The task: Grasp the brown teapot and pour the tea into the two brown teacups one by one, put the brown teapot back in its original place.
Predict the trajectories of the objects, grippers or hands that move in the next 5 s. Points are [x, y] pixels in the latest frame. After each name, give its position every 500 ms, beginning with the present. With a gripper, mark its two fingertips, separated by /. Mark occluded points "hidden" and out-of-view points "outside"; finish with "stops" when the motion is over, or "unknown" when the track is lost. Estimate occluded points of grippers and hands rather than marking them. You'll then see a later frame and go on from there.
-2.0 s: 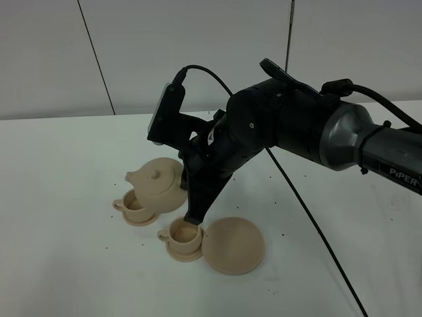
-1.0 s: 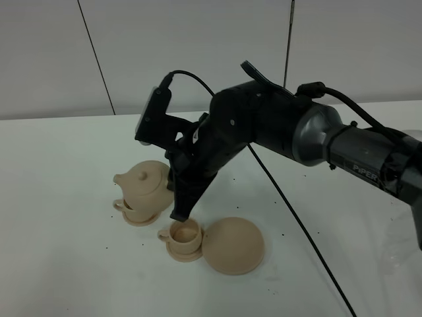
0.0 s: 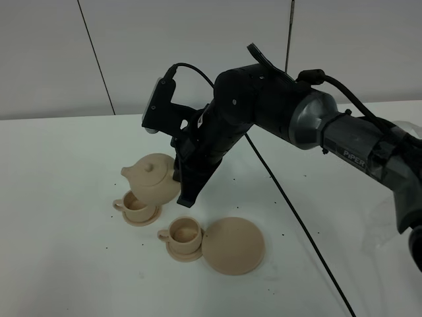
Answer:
brown teapot: [154, 179] [155, 184] [156, 189] [155, 187] [154, 178] [161, 184] [162, 185] [157, 181] [150, 177] [144, 171] [147, 169]
black robot gripper: [177, 182]/[179, 174] [178, 185]/[180, 178] [179, 189]/[181, 181] [178, 187]/[180, 179] [176, 178]/[178, 170] [184, 182]/[186, 174] [185, 183]/[186, 175] [179, 180]/[181, 172] [173, 177]/[174, 169] [167, 171]/[169, 163] [170, 169]/[172, 161]

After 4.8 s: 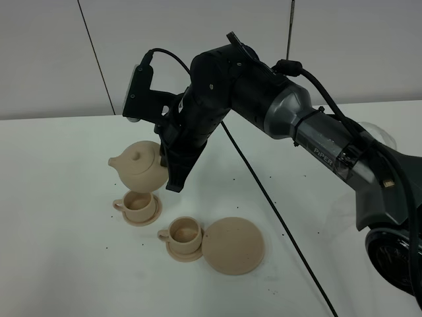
brown teapot: [141, 167] [153, 171] [150, 185] [155, 181] [159, 177] [161, 174] [157, 177] [161, 175] [157, 178] [160, 175] [160, 183]
black robot gripper: [165, 167]/[167, 159] [176, 170]/[178, 162] [173, 183]/[175, 175] [177, 179]/[178, 171] [180, 174]/[182, 167] [182, 172]/[183, 164] [178, 173]/[179, 165] [181, 171]/[183, 163] [177, 173]/[178, 165] [179, 169]/[180, 161] [178, 176]/[179, 168]

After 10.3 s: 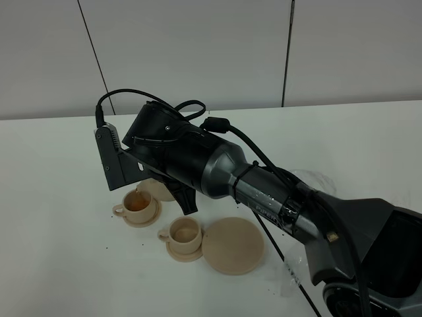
brown teapot: [161, 178] [159, 175] [158, 178] [157, 178] [159, 179] [159, 180] [156, 182] [154, 184] [152, 184] stops
black robot gripper: [175, 170]/[175, 162] [173, 167]/[173, 159] [171, 168]/[171, 160] [170, 169]/[170, 161] [172, 170]/[172, 162] [172, 170]/[172, 162] [170, 172]/[170, 164] [167, 174]/[167, 166] [165, 174]/[165, 166] stops

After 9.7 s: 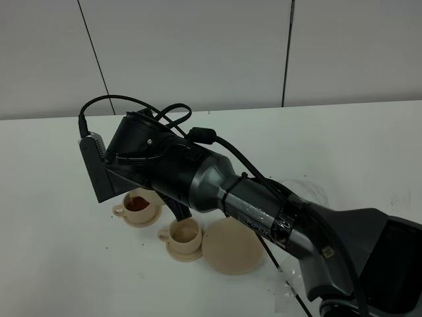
brown teapot: [152, 182] [152, 182] [152, 179] [153, 178] [154, 177] [154, 176] [153, 178] [148, 178] [150, 178] [152, 161] [149, 160]
black robot gripper: [166, 172]/[166, 164] [165, 172]/[165, 164] [166, 169]/[166, 161] [166, 169]/[166, 161] [167, 167]/[166, 159] [167, 166]/[166, 158] [166, 168]/[166, 160] [162, 169]/[162, 161] [166, 170]/[167, 162] [172, 157]/[173, 149] [172, 158]/[174, 150]

